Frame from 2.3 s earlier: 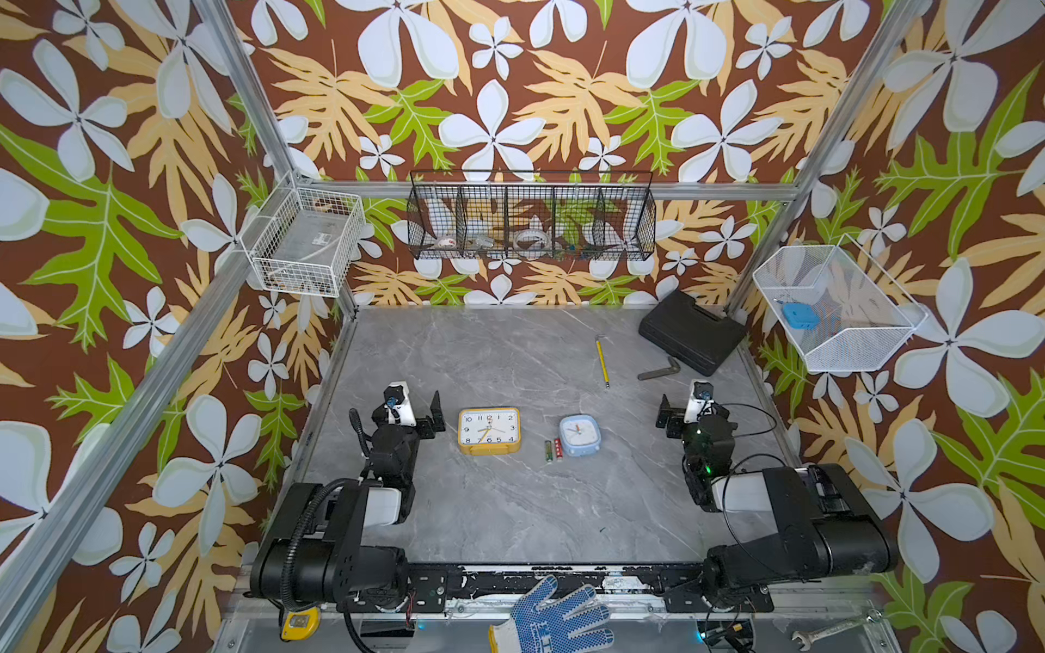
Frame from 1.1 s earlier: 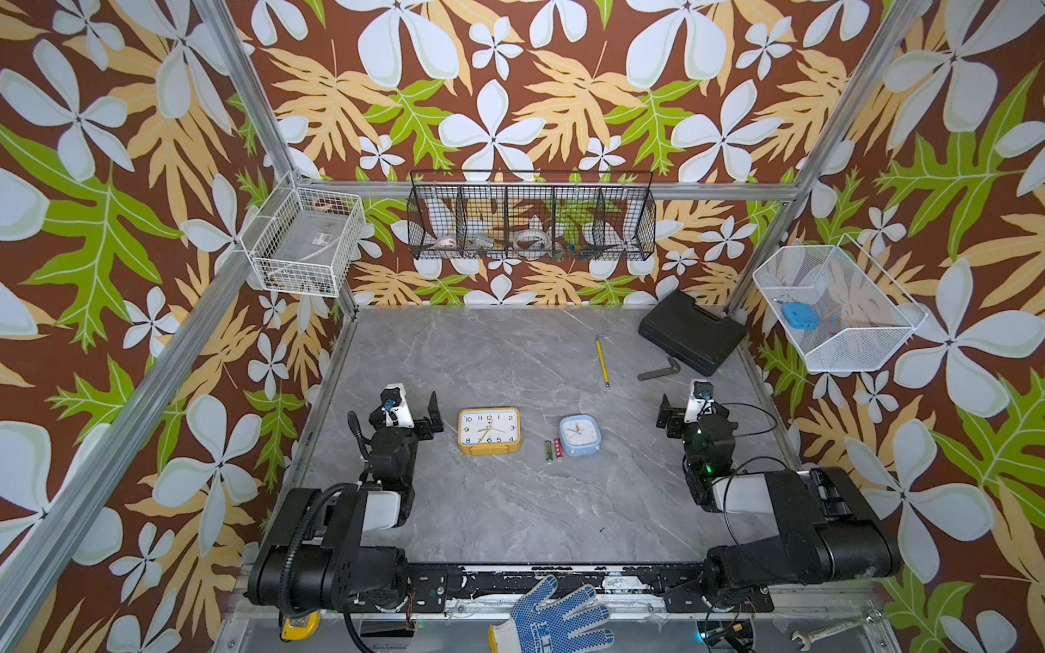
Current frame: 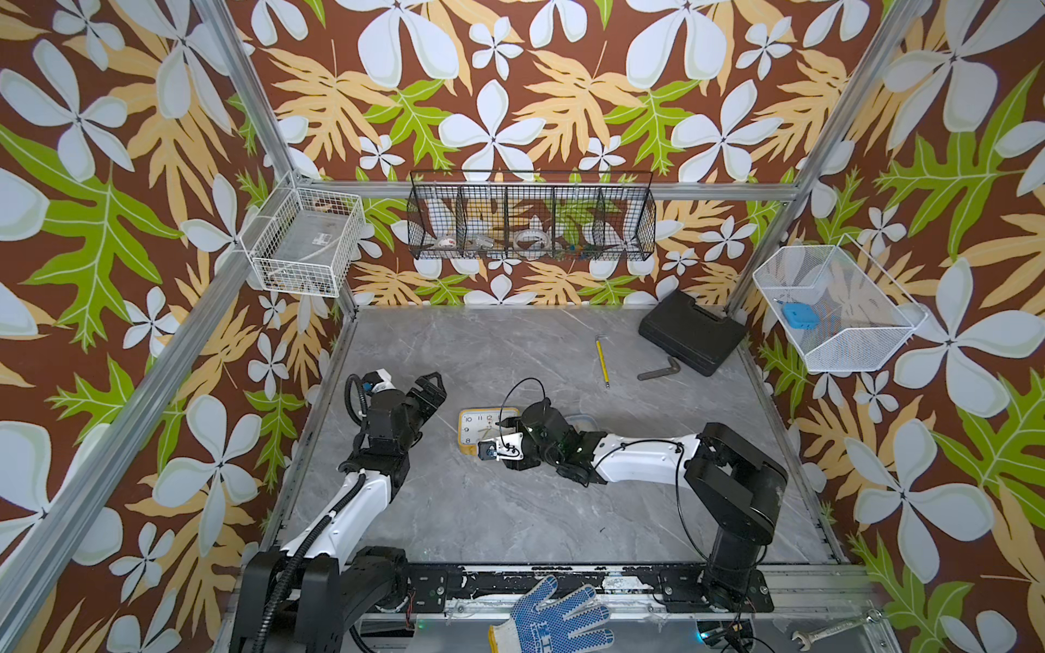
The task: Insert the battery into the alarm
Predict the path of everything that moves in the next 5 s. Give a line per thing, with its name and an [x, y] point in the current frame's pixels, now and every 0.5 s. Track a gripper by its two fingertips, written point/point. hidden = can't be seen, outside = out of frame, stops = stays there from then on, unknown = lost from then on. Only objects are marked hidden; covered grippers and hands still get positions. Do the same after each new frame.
robot's left gripper: [416, 399]/[437, 375] [418, 403]/[438, 379] [418, 405]/[439, 382] [422, 406]/[443, 383] [449, 381]/[470, 364] [469, 394]/[488, 379] [468, 407]/[486, 392] [453, 378]/[474, 363] [443, 404]/[467, 390] [467, 424]/[487, 408] [472, 397]/[483, 389]
robot's right gripper: [498, 449]/[498, 423] [497, 454]/[496, 435] [498, 448]/[498, 438] [501, 447]/[501, 439] [513, 448]/[514, 420] [515, 429]/[525, 399] [510, 412]/[523, 384] [517, 401]/[533, 374] [515, 427]/[529, 398] [516, 409]/[535, 385] [526, 391]/[542, 380]

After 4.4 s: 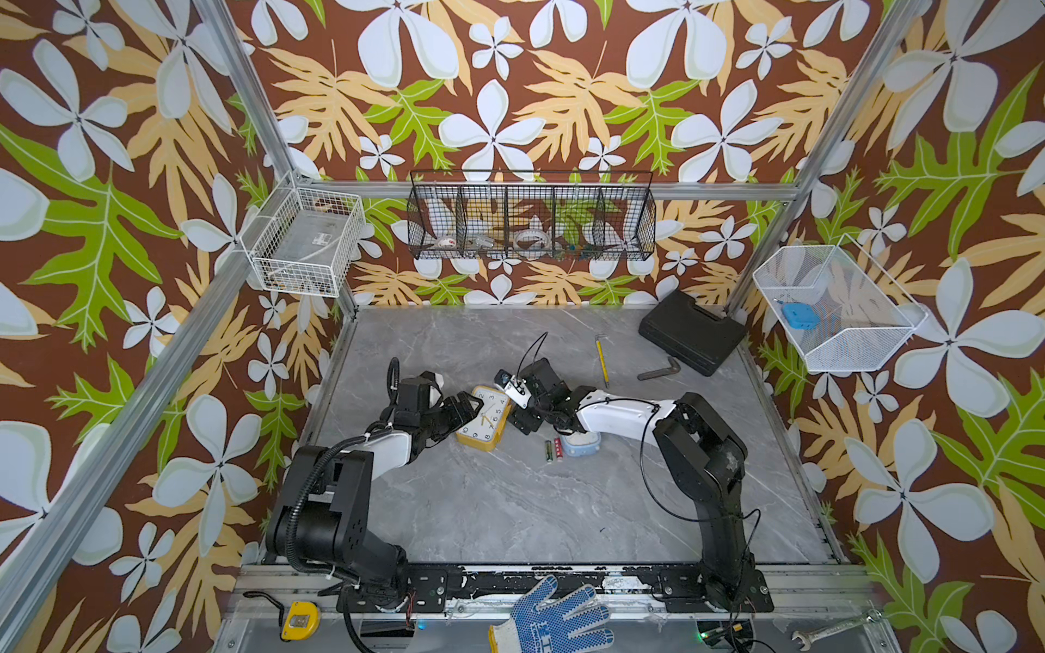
yellow alarm clock: [483, 418] [491, 418] [498, 418] [498, 418] [498, 416] stops
robot's left gripper: [461, 418]/[482, 403] [474, 402]/[488, 392] [468, 413]/[472, 411] [470, 417]/[471, 416] [474, 419]/[474, 419] [481, 417]/[481, 417] [482, 412]/[482, 412] [490, 409]/[490, 409] [468, 390]/[482, 384] [481, 386]/[508, 379] [492, 393]/[515, 388]
robot's right gripper: [510, 417]/[528, 391] [529, 387]/[547, 374] [521, 407]/[528, 403] [527, 404]/[532, 402] [519, 406]/[523, 404] [516, 399]/[520, 397] [512, 395]/[516, 393] [491, 394]/[494, 391] [494, 386]/[506, 377] [540, 371]/[558, 362] [557, 383]/[577, 375]

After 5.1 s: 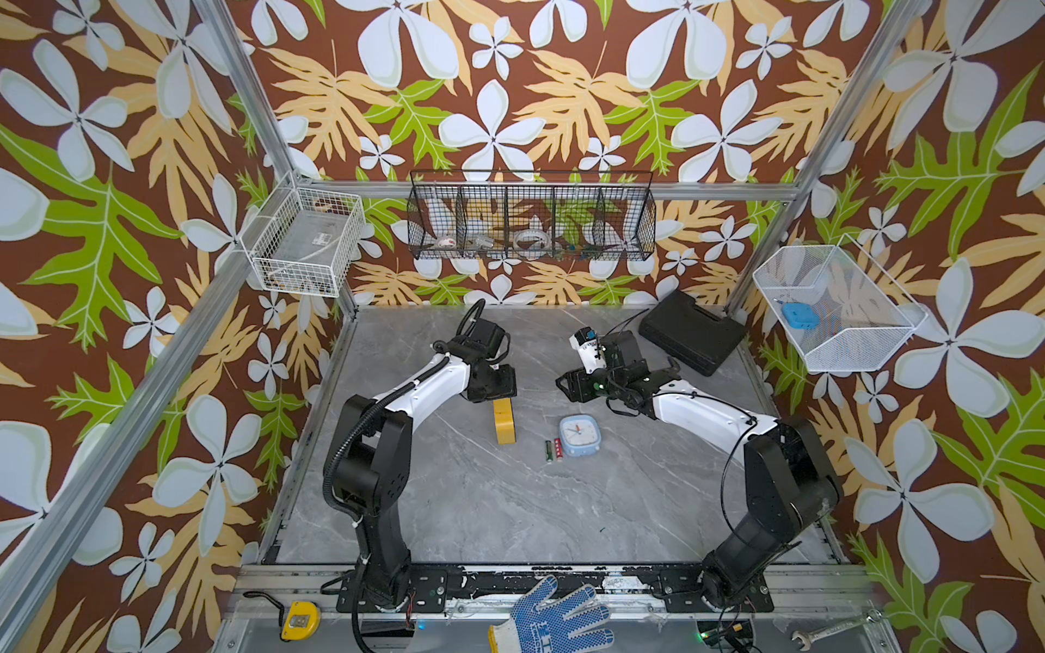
black battery cover: hidden hidden [529, 397] [527, 397] [524, 397] [516, 402] [514, 404] [510, 405] [508, 404] [510, 400] [513, 395]
robot's left gripper: [493, 395]/[516, 391] [498, 393]/[513, 390] [501, 387]/[511, 379] [500, 388]/[505, 378] [492, 403]/[496, 391] [484, 417]/[490, 399] [472, 423]/[484, 401] [469, 377]/[492, 358] [497, 356]/[519, 348] [503, 380]/[524, 375] [492, 387]/[513, 382]
robot's right gripper: [557, 383]/[576, 376] [556, 383]/[574, 377] [555, 384]/[573, 378] [547, 394]/[566, 387] [545, 401]/[563, 393] [538, 425]/[555, 409] [533, 430]/[547, 410] [515, 453]/[526, 420] [493, 456]/[501, 420] [497, 449]/[505, 415] [519, 436]/[531, 404]

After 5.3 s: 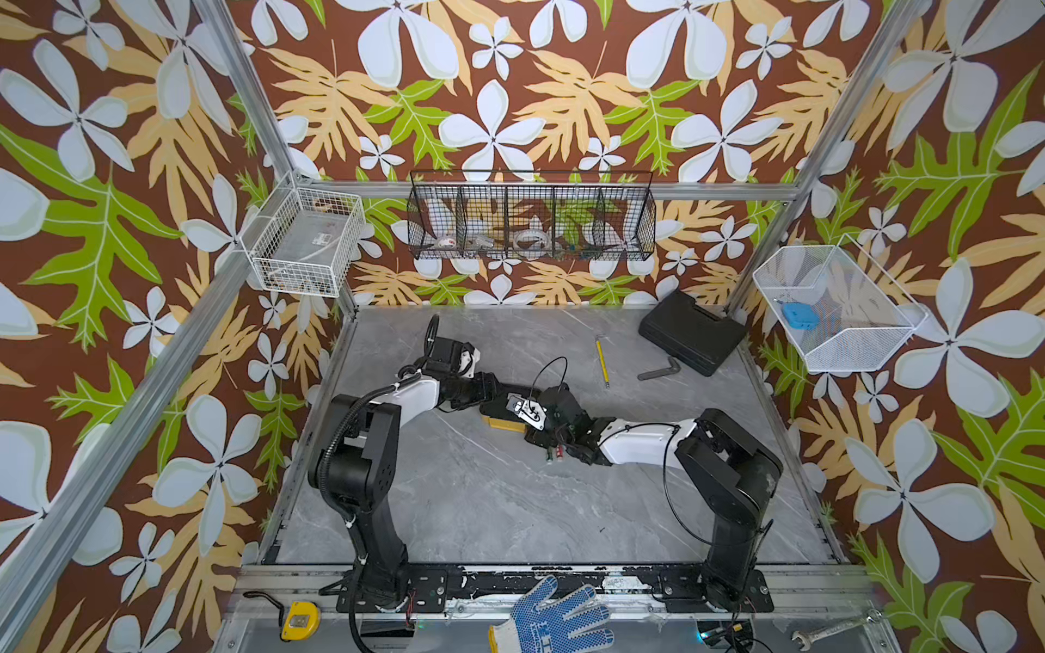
robot's left gripper: [484, 398]/[505, 392] [489, 363]/[510, 358] [501, 377]/[519, 373] [499, 390]/[518, 386] [495, 404]/[513, 399] [496, 426]/[513, 420] [486, 403]/[505, 396] [480, 400]/[498, 390] [483, 405]/[498, 397] stops
robot's right gripper: [528, 426]/[542, 396] [527, 436]/[539, 404] [524, 423]/[541, 394] [534, 414]/[553, 387] [537, 408]/[557, 382] [536, 402]/[555, 377] [544, 387]/[564, 368] [512, 400]/[527, 391] stops

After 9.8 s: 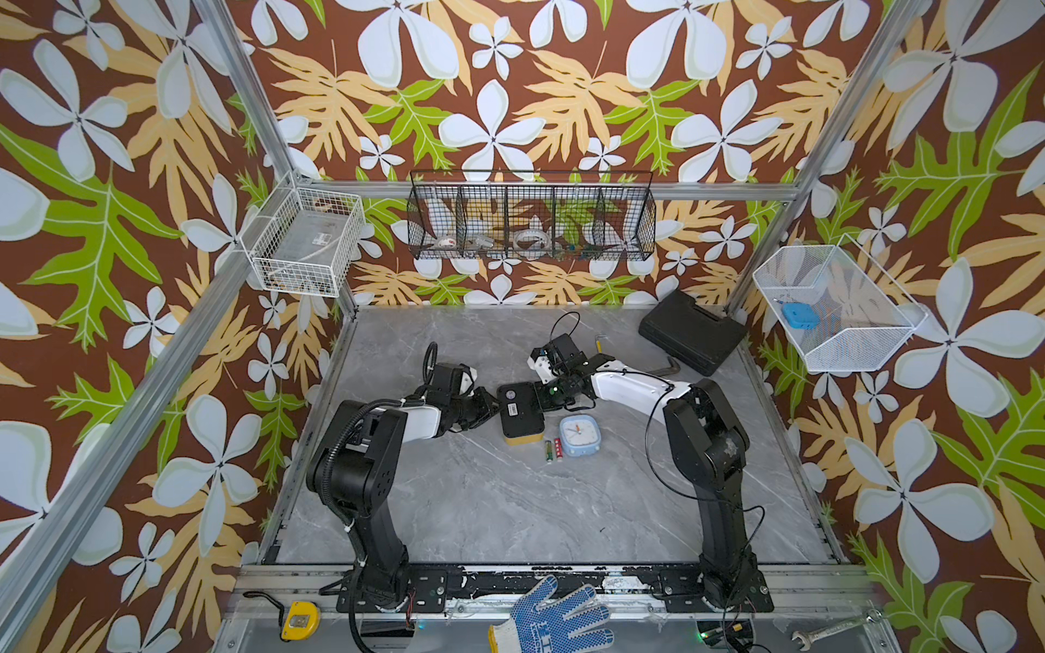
black battery cover: [532, 406] [532, 406] [532, 406] [532, 406] [532, 406] [532, 406] [532, 402] [541, 393] [555, 393] stops
robot's right gripper: [530, 407]/[532, 407] [532, 405]/[533, 404] [535, 400]/[536, 400] [525, 405]/[533, 402] [527, 408]/[533, 405] [526, 408]/[529, 407] [529, 405]/[530, 404] [539, 394]/[540, 394] [564, 391]/[565, 391] [555, 389]/[562, 389] [557, 378]/[568, 376]

